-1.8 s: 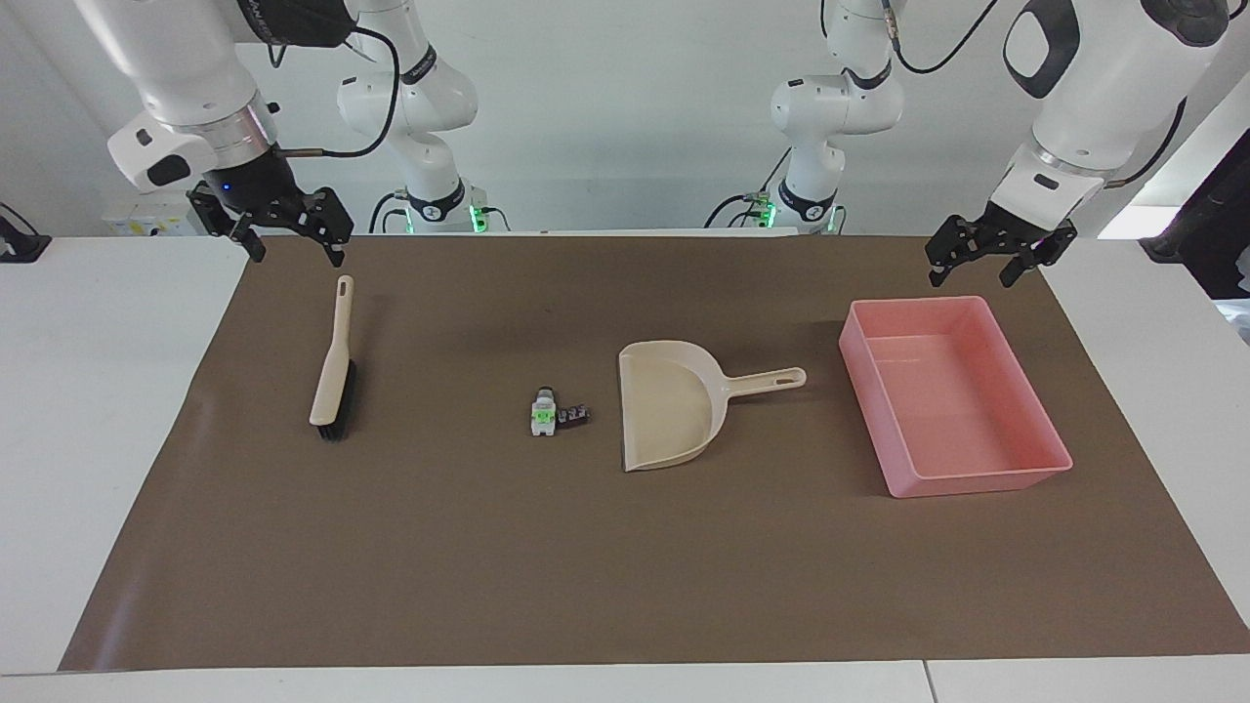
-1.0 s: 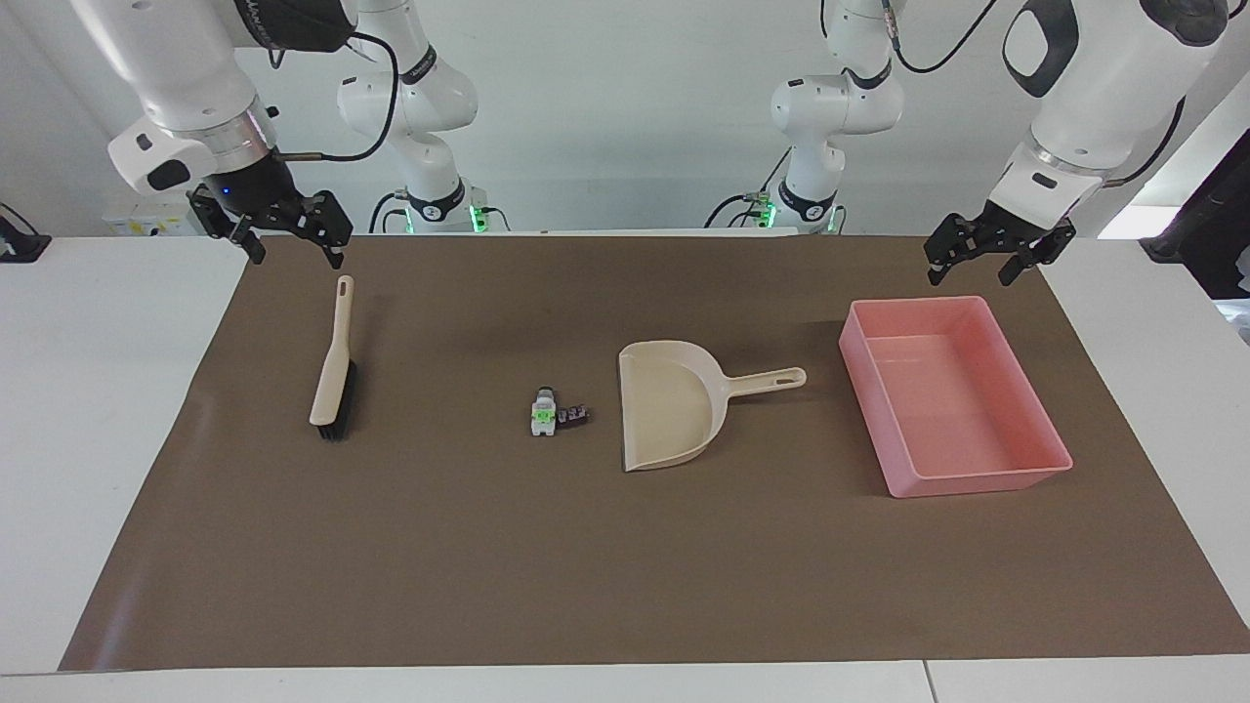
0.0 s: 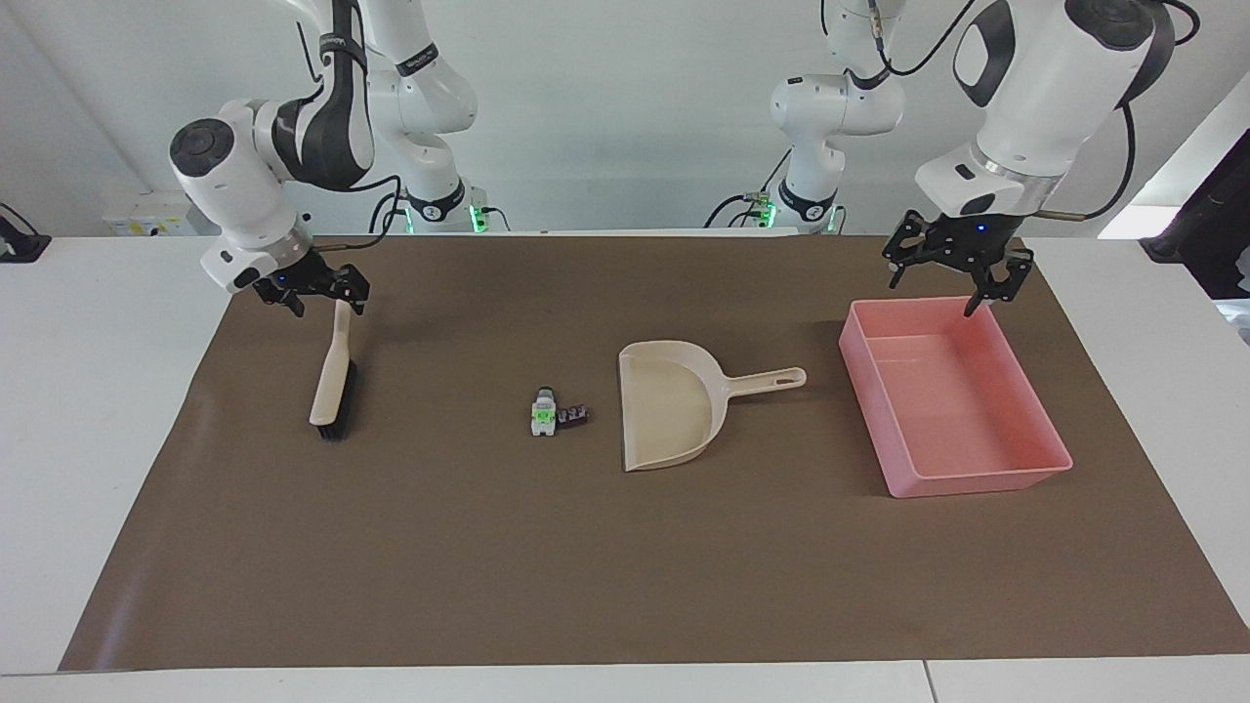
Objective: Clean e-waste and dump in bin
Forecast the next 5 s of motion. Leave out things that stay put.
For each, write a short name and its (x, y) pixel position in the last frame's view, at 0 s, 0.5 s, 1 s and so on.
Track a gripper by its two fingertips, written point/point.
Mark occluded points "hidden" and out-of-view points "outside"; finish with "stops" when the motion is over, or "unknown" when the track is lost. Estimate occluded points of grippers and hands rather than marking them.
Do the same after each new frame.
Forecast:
beige hand brush: (334, 367) (334, 367) (334, 367) (334, 367) (334, 368) (345, 378) (400, 390) (453, 389) (490, 387) (512, 390) (569, 377)
grey and green switch: (543, 412) (543, 412) (543, 412) (543, 412) (543, 412) (543, 412) (543, 412) (543, 412) (543, 412) (546, 412) (599, 405)
small black electronic component: (572, 416) (572, 416) (572, 416) (572, 416) (572, 416) (572, 416) (572, 416) (572, 416) (572, 416) (572, 416) (635, 411)
robot's left gripper: (903, 283)/(973, 307) (819, 301)/(862, 344) (755, 345)/(781, 390) (736, 362)/(757, 406) (729, 363)/(751, 405) (730, 371)/(746, 399) (735, 380)/(743, 394) (755, 384)/(762, 398) (752, 371)/(760, 386) (739, 365)/(744, 380) (737, 362)/(742, 378)
robot's right gripper: (302, 312)/(357, 311) (322, 322)/(373, 318) (320, 320)/(370, 317) (332, 323)/(362, 321) (341, 324)/(354, 323) (344, 329)/(358, 328) (383, 347)/(399, 344) (439, 339)/(454, 335) (457, 343)/(471, 339) (478, 348)/(491, 345) (542, 343)/(555, 339)

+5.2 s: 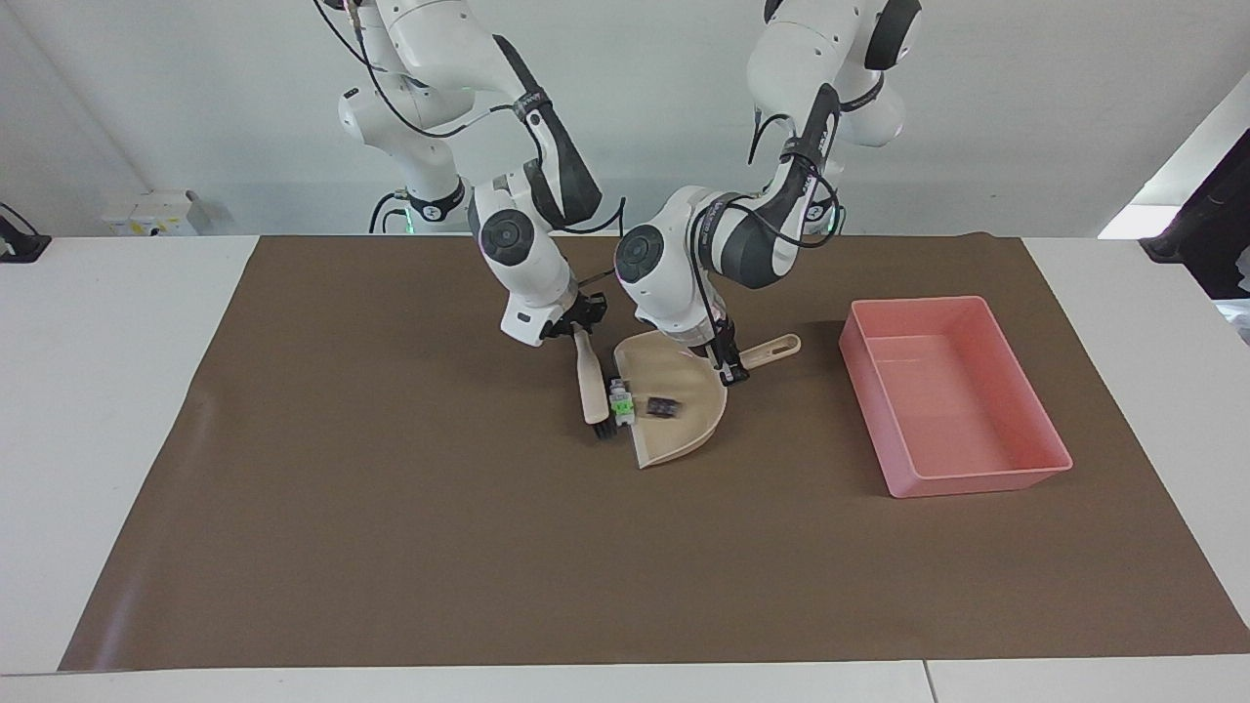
beige hand brush: (592, 371) (640, 367) (630, 361) (554, 343) (421, 366) (327, 377) stops
beige dustpan: (678, 392) (677, 393) (674, 402) (704, 387) (772, 371) (908, 360) (1008, 353) (1050, 353) (1054, 354) (1045, 326) (960, 330)
grey and green switch: (621, 402) (658, 415) (653, 423) (680, 407) (749, 392) (896, 379) (999, 375) (1023, 381) (905, 446) (918, 422) (918, 422)
small black electronic component: (662, 408) (694, 418) (684, 437) (725, 395) (794, 376) (927, 358) (1023, 348) (1058, 355) (930, 468) (912, 455) (913, 455)
robot's left gripper: (738, 362)/(744, 377) (736, 364)/(742, 380) (734, 380)/(740, 396) (763, 371)/(769, 387) (836, 353)/(844, 370) (968, 328)/(982, 343) (1068, 312)/(1086, 327) (1134, 304)/(1148, 321) (1141, 293)/(1153, 311) (1126, 262)/(1142, 278) (1039, 284)/(1054, 300)
robot's right gripper: (574, 336)/(586, 332) (624, 325)/(636, 319) (608, 318)/(620, 313) (548, 295)/(562, 291) (415, 312)/(430, 311) (320, 324)/(336, 323) (328, 329)/(342, 329) (330, 330)/(345, 329) (316, 331)/(354, 329) (280, 324)/(343, 321) (262, 269)/(330, 279)

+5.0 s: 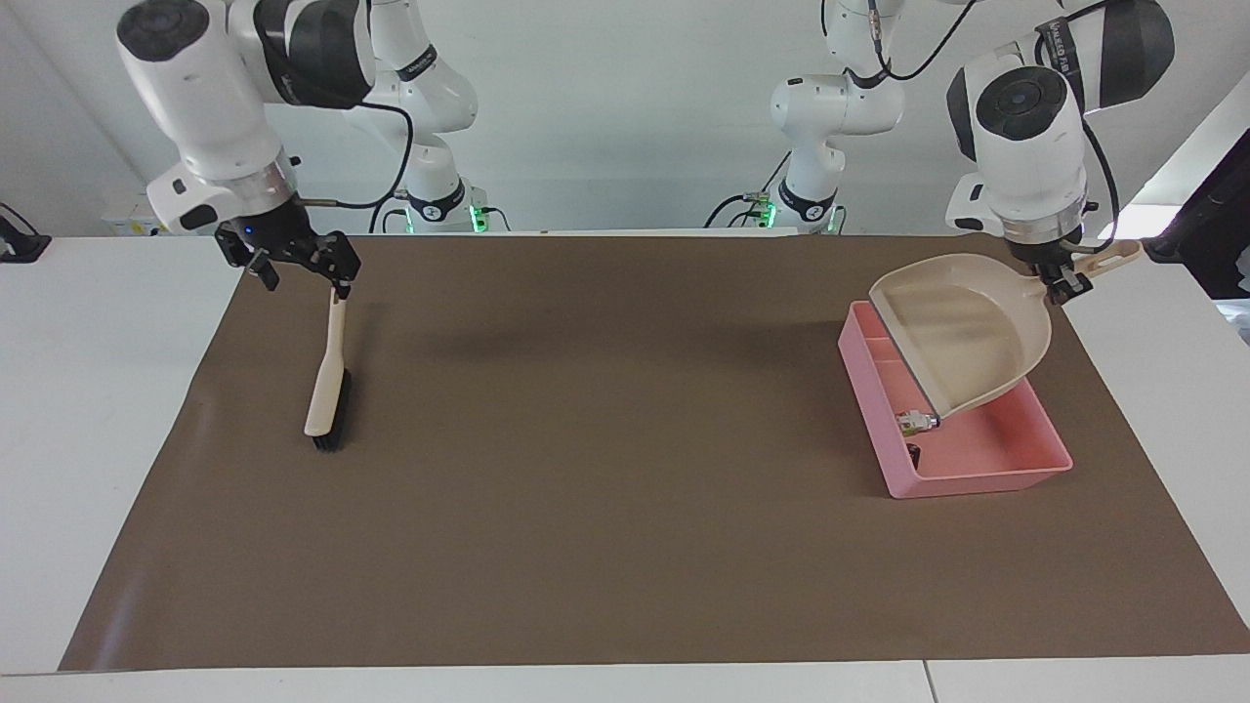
beige dustpan: (971, 328) (850, 345) (732, 365) (669, 385) (648, 390) (639, 395) stops
robot's left gripper: (1048, 280)/(1063, 297) (916, 315)/(924, 333) (796, 337)/(801, 353) (726, 361)/(730, 377) (706, 364)/(710, 380) (696, 374)/(699, 390) (697, 351)/(712, 393) (752, 334)/(803, 354) (851, 336)/(911, 329) (956, 298)/(1015, 287) (976, 261)/(1040, 257)
robot's right gripper: (269, 278)/(336, 287) (229, 240)/(300, 252) (238, 246)/(308, 257) (230, 248)/(302, 256) (229, 252)/(300, 260) stops

